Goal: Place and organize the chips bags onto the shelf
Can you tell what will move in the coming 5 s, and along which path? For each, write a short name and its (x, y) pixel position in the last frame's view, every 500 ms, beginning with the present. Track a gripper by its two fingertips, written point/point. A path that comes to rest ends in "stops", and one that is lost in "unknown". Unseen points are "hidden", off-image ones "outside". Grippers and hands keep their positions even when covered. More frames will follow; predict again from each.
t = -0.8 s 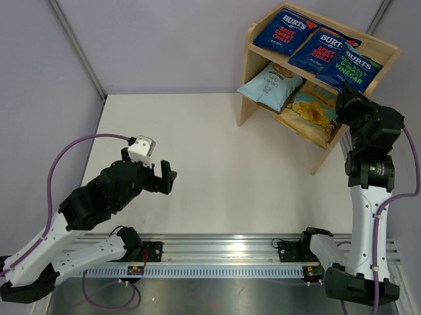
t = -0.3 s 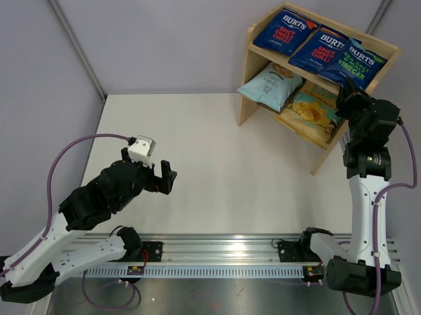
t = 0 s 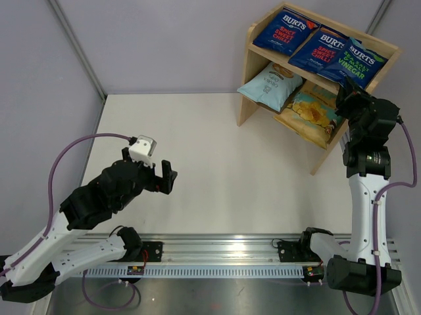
robot's left gripper: (151, 164)/(176, 172) (151, 164)/(176, 172) (150, 164)/(176, 172) (150, 164)/(175, 172) (149, 164)/(174, 172) (149, 164)/(174, 172) (149, 164)/(174, 172) (149, 164)/(174, 172) (145, 162)/(171, 168) (120, 156)/(148, 152) (115, 158)/(142, 155)
robot's right gripper: (348, 78)/(345, 82) (352, 74)/(340, 87) (341, 81)/(336, 87) (339, 82)/(338, 84) (344, 77)/(341, 80) (349, 73)/(339, 86) (346, 78)/(333, 95) (341, 77)/(327, 100) (330, 89)/(321, 111) (298, 124)/(309, 134) (289, 163)/(311, 163)

